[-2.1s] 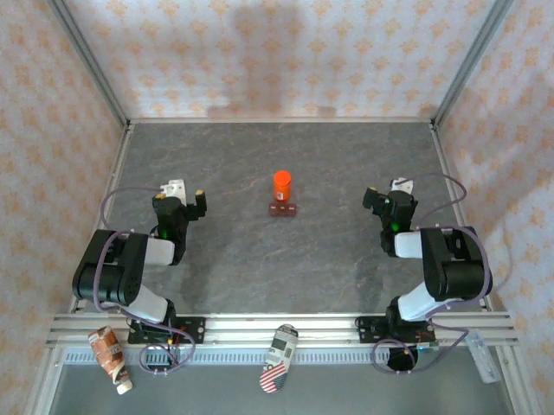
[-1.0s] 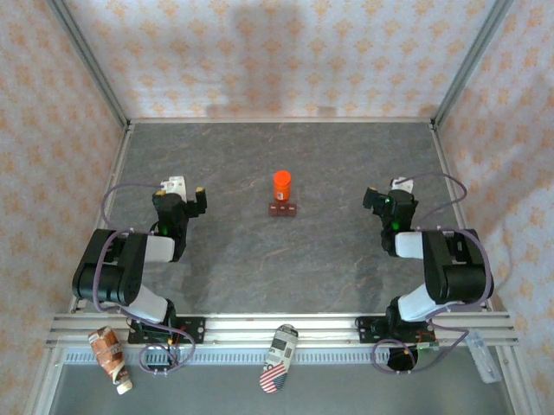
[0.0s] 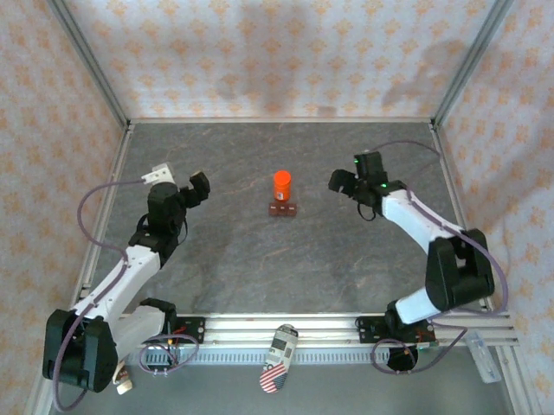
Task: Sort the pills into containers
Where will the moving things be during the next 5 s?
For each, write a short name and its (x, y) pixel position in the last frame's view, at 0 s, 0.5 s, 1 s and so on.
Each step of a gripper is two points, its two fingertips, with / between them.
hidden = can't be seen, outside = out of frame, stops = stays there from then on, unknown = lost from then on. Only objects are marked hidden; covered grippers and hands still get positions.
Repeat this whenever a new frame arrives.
brown pill organizer: (282, 209) (282, 209) (280, 212) (271, 221) (272, 224) hidden hidden hidden (283, 204) stops
robot's left gripper: (169, 185)/(198, 174) (182, 192)/(209, 180) (184, 193)/(211, 181) (185, 194)/(211, 182) (186, 194)/(212, 182) (186, 194)/(212, 182) (186, 194)/(212, 182) (186, 194)/(212, 181) (218, 191)/(234, 178) (249, 193)/(261, 181) (264, 201)/(276, 188)
robot's right gripper: (337, 181)/(362, 190) (307, 197)/(330, 201) (297, 204)/(320, 205) (285, 223)/(309, 220) (272, 223)/(295, 218) (268, 233)/(287, 225) (269, 231)/(284, 225) (272, 229)/(282, 226) (280, 217)/(290, 213) stops

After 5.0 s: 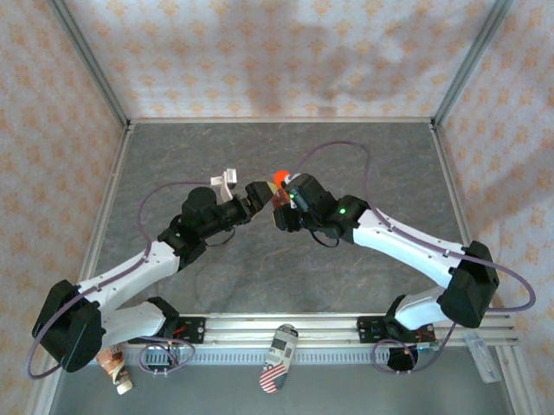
brown pill organizer: (281, 202) (281, 202) (280, 201) (280, 201) (280, 201) (280, 201) (280, 201) (279, 211) (280, 233) (278, 238) (280, 238)
robot's left gripper: (264, 201)/(276, 188) (268, 195)/(279, 183) (266, 193)/(277, 181) (268, 195)/(280, 182) (265, 193)/(277, 179) (266, 193)/(278, 179) (270, 194)/(282, 179) (256, 183)/(267, 169) (217, 194)/(236, 178) (219, 201)/(240, 185) (222, 202)/(242, 186)
robot's right gripper: (279, 215)/(289, 212) (278, 216)/(288, 214) (278, 216)/(288, 213) (277, 215)/(287, 212) (277, 215)/(287, 212) (276, 215)/(286, 213) (276, 215)/(287, 213) (280, 223)/(290, 221) (283, 245)/(292, 240) (278, 252)/(290, 244) (287, 254)/(304, 243)

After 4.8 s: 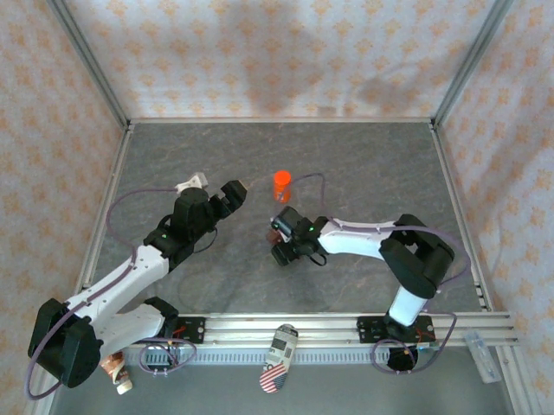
robot's left gripper: (221, 202)/(241, 186) (224, 201)/(244, 186) (225, 203)/(248, 191) (235, 222)/(265, 225) (241, 232)/(270, 241) (246, 231)/(274, 241) (245, 226)/(273, 235) (244, 211)/(272, 218) (242, 212)/(270, 219) (242, 201)/(272, 208) (219, 199)/(248, 196)
robot's right gripper: (280, 254)/(297, 243) (293, 248)/(311, 238) (309, 233)/(330, 227) (298, 227)/(322, 227) (297, 228)/(319, 229) (295, 227)/(318, 229) (295, 227)/(317, 229) (295, 227)/(317, 229) (295, 227)/(317, 229) (296, 227)/(318, 229) (288, 202)/(313, 203)

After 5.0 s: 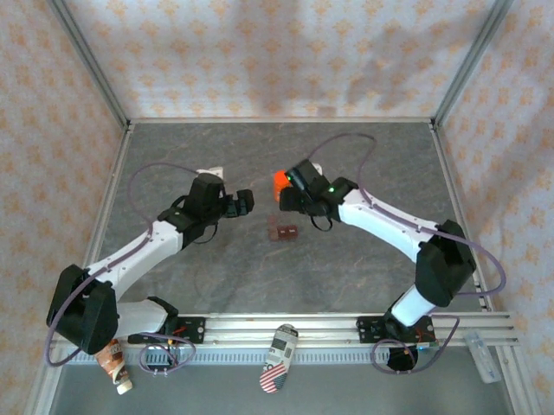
orange pill bottle: (281, 186) (281, 186) (282, 186) (281, 180) (292, 150) (291, 151) (292, 152) (289, 153) (281, 155) (287, 160) (318, 189)
robot's left gripper: (219, 199)/(248, 196) (203, 205)/(227, 193) (204, 204)/(228, 192) (207, 205)/(230, 193) (219, 192)/(244, 185) (219, 192)/(244, 184) (224, 199)/(248, 189) (226, 197)/(250, 187) stops
robot's right gripper: (288, 201)/(313, 202) (275, 183)/(301, 180) (275, 186)/(297, 183) (280, 184)/(289, 183) (297, 165)/(311, 165) (290, 153)/(313, 152) (283, 154)/(305, 149) (284, 158)/(301, 153) (272, 164)/(289, 158) (276, 163)/(288, 160) (310, 192)/(324, 191)

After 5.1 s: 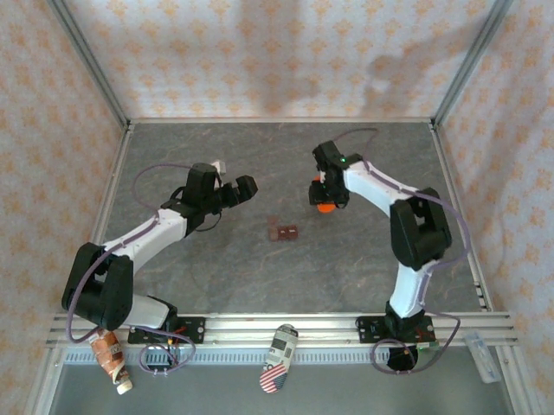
orange pill bottle: (324, 195) (332, 227) (331, 228) (332, 228) (330, 220) (314, 174) (300, 176) (297, 175) (296, 175) (299, 176) (290, 174)
robot's left gripper: (232, 196)/(254, 185) (239, 197)/(262, 187) (240, 196)/(262, 186) (240, 196)/(262, 186) (247, 194)/(269, 187) (280, 189)/(297, 198) (293, 179)/(304, 189) (296, 180)/(304, 187) (299, 180)/(306, 186) (302, 181)/(307, 185) (295, 183)/(302, 188)
robot's right gripper: (316, 201)/(330, 200) (325, 234)/(340, 235) (320, 231)/(340, 232) (323, 220)/(341, 221) (324, 212)/(336, 213) (305, 159)/(317, 161) (289, 164)/(300, 165) (289, 162)/(299, 164) (289, 162)/(299, 164) (291, 162)/(302, 164) (309, 142)/(332, 148)

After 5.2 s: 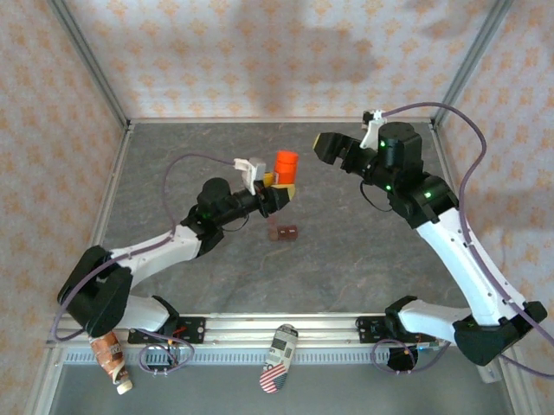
orange pill bottle: (285, 172) (274, 179) (276, 182) (278, 183) (280, 185) (283, 187) stops
robot's left gripper: (285, 178)/(293, 185) (271, 181)/(282, 191) (273, 186)/(284, 197) (275, 187)/(285, 198) (275, 187)/(285, 198) (282, 191)/(291, 203) (283, 189)/(292, 201) (282, 190)/(291, 202) (283, 192)/(292, 203) (288, 193)/(295, 205) (284, 190)/(292, 201)
robot's right gripper: (318, 140)/(342, 147) (293, 165)/(316, 170) (278, 170)/(301, 173) (276, 172)/(294, 175) (277, 174)/(290, 175) (284, 180)/(295, 177) (289, 168)/(310, 168) (278, 168)/(301, 174) (285, 176)/(299, 180) (289, 181)/(301, 177) (297, 161)/(318, 170)

